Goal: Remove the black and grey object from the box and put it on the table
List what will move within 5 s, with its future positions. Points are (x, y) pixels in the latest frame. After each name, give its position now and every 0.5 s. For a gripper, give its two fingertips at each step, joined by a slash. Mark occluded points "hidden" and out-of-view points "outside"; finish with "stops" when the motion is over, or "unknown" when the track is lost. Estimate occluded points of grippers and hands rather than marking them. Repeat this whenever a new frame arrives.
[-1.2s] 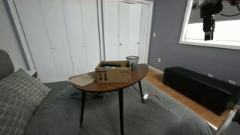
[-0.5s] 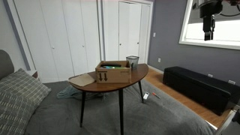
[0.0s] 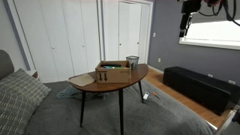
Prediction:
gripper: (185, 35)/(182, 37) (159, 37)/(155, 39) (142, 40)/(137, 43) (130, 47)/(125, 49) (129, 46)/(124, 48) (125, 52)/(119, 54) (121, 59)/(115, 61) (118, 61)/(112, 63) (116, 63)/(110, 65) (114, 64)/(110, 67) (113, 62)/(108, 64)

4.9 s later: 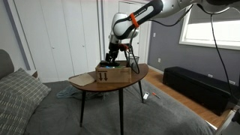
black and grey eraser: (110, 65) (112, 56) (120, 49) (133, 49) (143, 55) (149, 61) (147, 66) (143, 68) (140, 69) (138, 69) (138, 69)
gripper: (113, 63)/(109, 65) (114, 54)/(109, 56) (123, 47)/(117, 48) (138, 48)/(131, 48) (149, 54)/(141, 54) (153, 61)/(145, 60) (149, 67)/(142, 65) (146, 70)/(139, 67) (144, 70)/(136, 67) (142, 68)/(132, 64) (146, 60)/(136, 57)

